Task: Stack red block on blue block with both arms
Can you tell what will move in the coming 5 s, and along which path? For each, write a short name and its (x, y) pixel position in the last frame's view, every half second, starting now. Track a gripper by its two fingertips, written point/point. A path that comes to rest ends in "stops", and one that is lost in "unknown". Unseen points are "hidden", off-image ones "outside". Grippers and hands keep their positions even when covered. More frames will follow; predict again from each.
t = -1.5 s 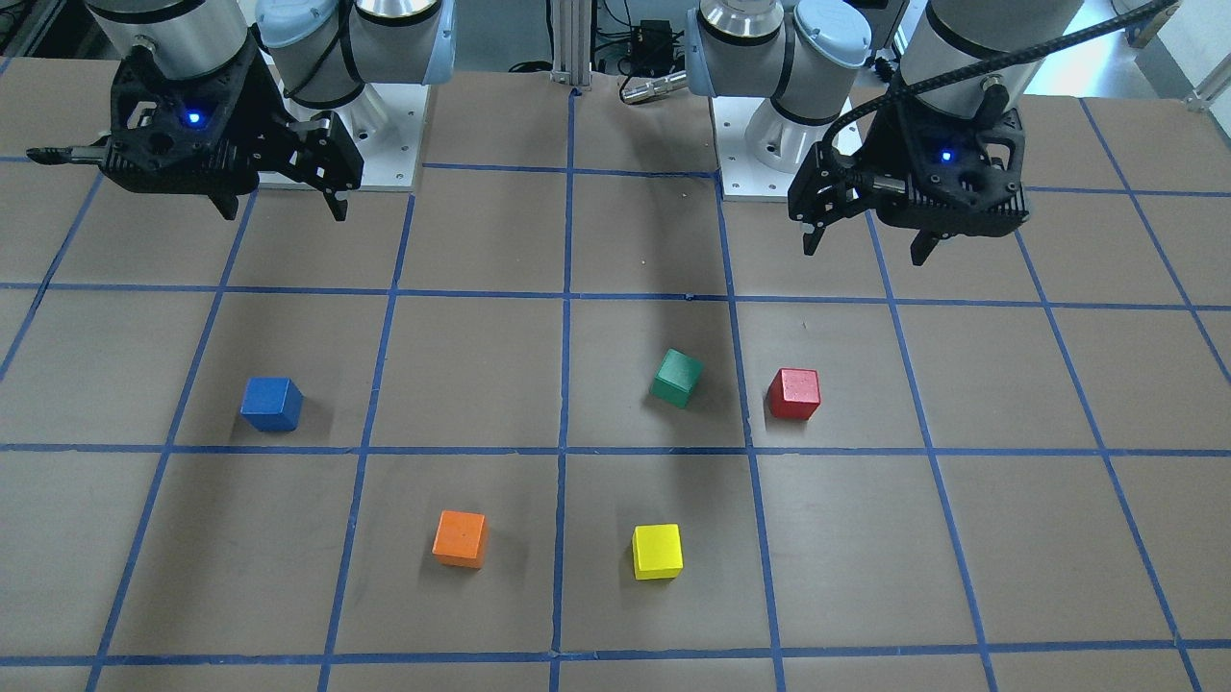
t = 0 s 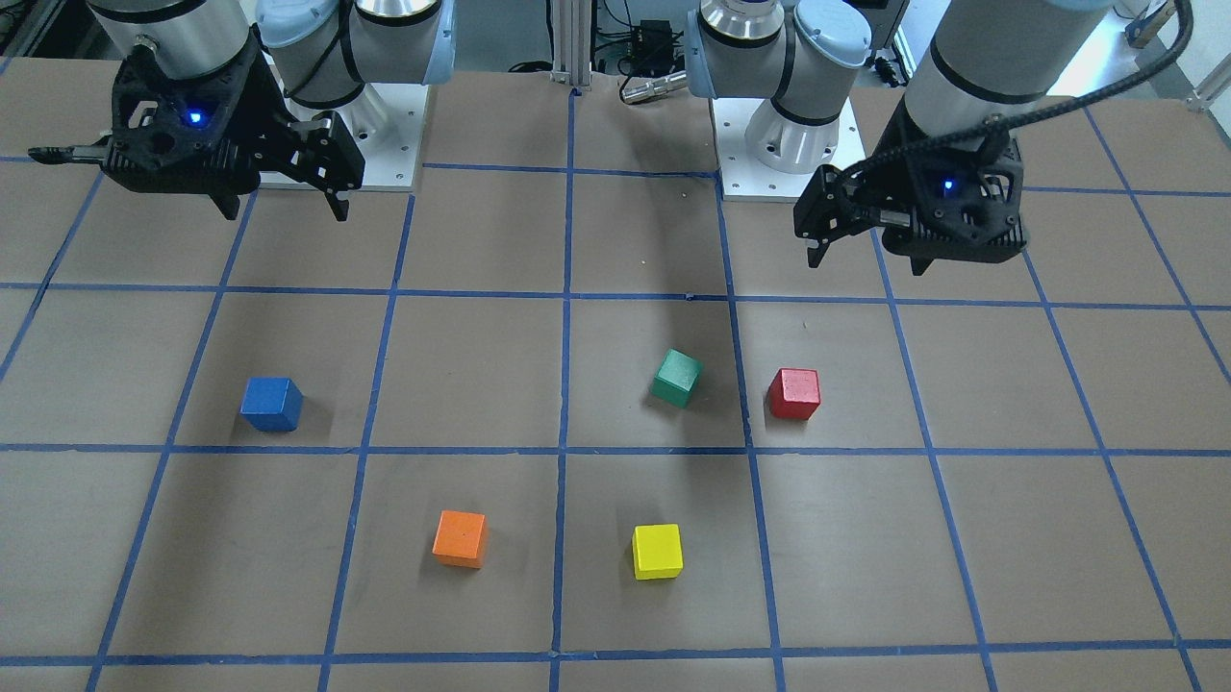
red block: (794, 394) (794, 394) (794, 394) (792, 396) (786, 400) (781, 404) (732, 412) (660, 422) (589, 432) (557, 440) (556, 446)
robot's left gripper: (910, 265)/(817, 259) (901, 313)/(820, 306) (858, 367)/(789, 359) (833, 384)/(770, 376) (815, 399)/(774, 394) (812, 405)/(773, 401) (738, 413)/(697, 410) (635, 419)/(593, 419) (588, 428)/(547, 428) (597, 433)/(531, 434) (662, 430)/(585, 431)

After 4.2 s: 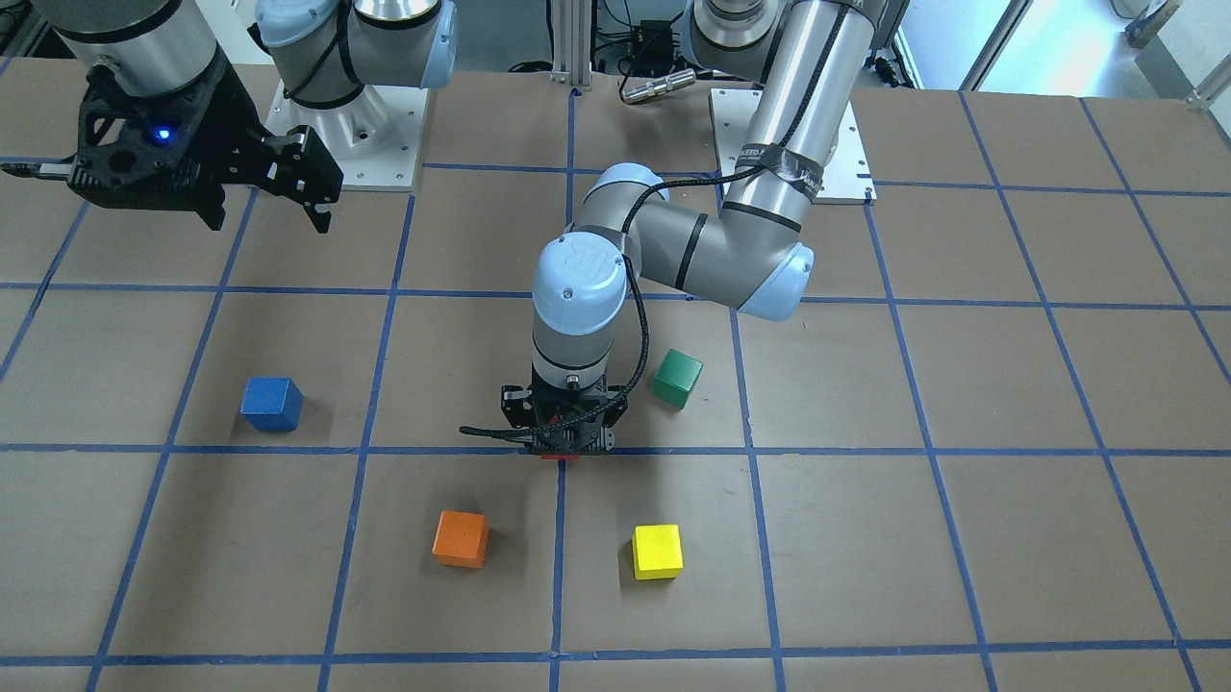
red block: (558, 436) (556, 443) (556, 446) (556, 446) (556, 446) (556, 446) (556, 446) (556, 446) (556, 446) (541, 442) (523, 437)
robot's left gripper: (583, 434)/(542, 434) (612, 435)/(540, 437) (729, 406)/(647, 404) (908, 308)/(811, 296) (914, 264)/(818, 251) (908, 256)/(813, 243) stops
robot's right gripper: (322, 226)/(225, 224) (329, 228)/(233, 225) (336, 245)/(241, 243) (400, 322)/(308, 325) (487, 360)/(402, 365) (546, 389)/(467, 398) (584, 411)/(511, 422) (589, 427)/(519, 438) (587, 430)/(521, 441) (575, 435)/(535, 441) (557, 430)/(513, 435)

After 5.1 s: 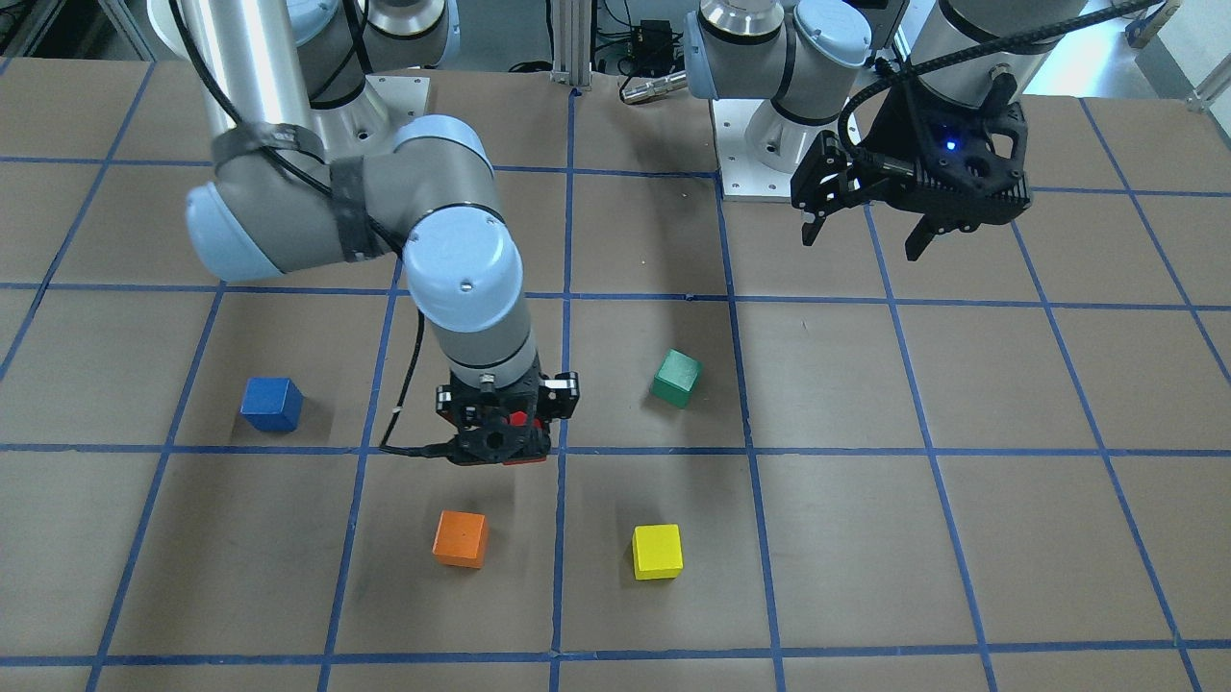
red block: (521, 436) (388, 390) (308, 379) (250, 376) (250, 382) stops
robot's right gripper: (546, 426)/(501, 430) (420, 380)/(372, 376) (321, 371)/(273, 366) (274, 370)/(227, 369) (271, 386)/(225, 388) (274, 381)/(230, 383) (277, 379)/(233, 381) (277, 379)/(233, 381) (285, 375)/(227, 378) (279, 359)/(207, 362) (264, 310)/(177, 314)

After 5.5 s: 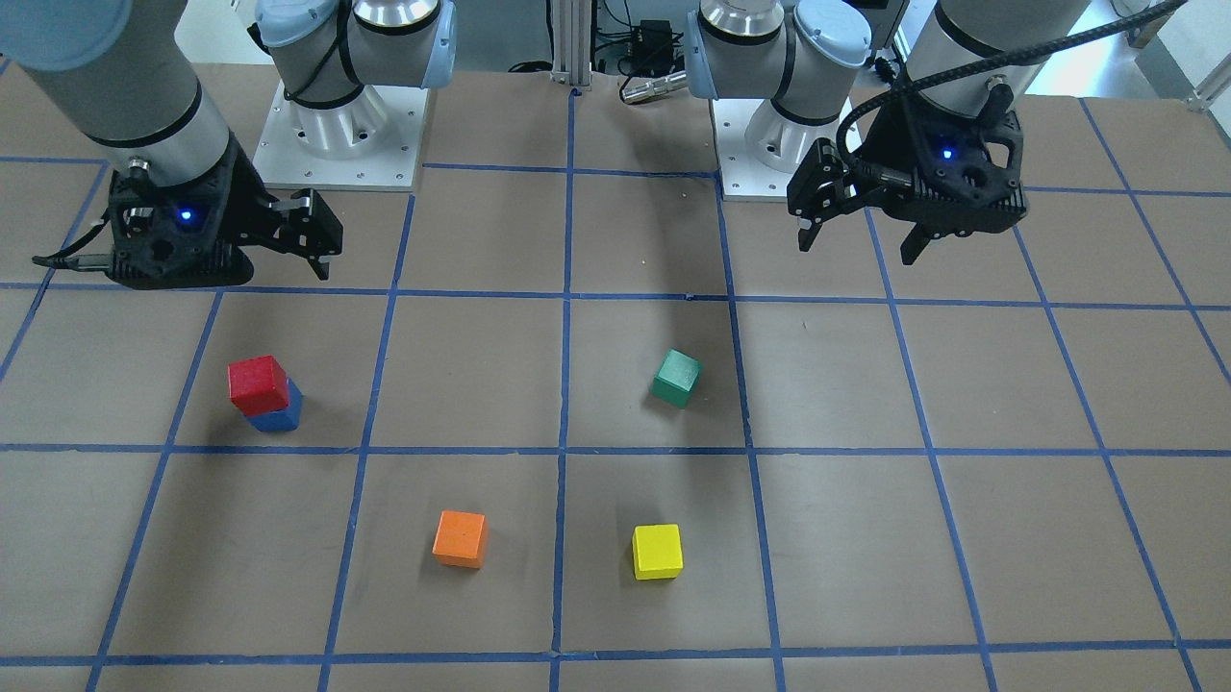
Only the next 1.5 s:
robot's right gripper: (321, 274)/(225, 279) (348, 254)/(250, 262) (346, 243)/(247, 252) (345, 240)/(244, 249)

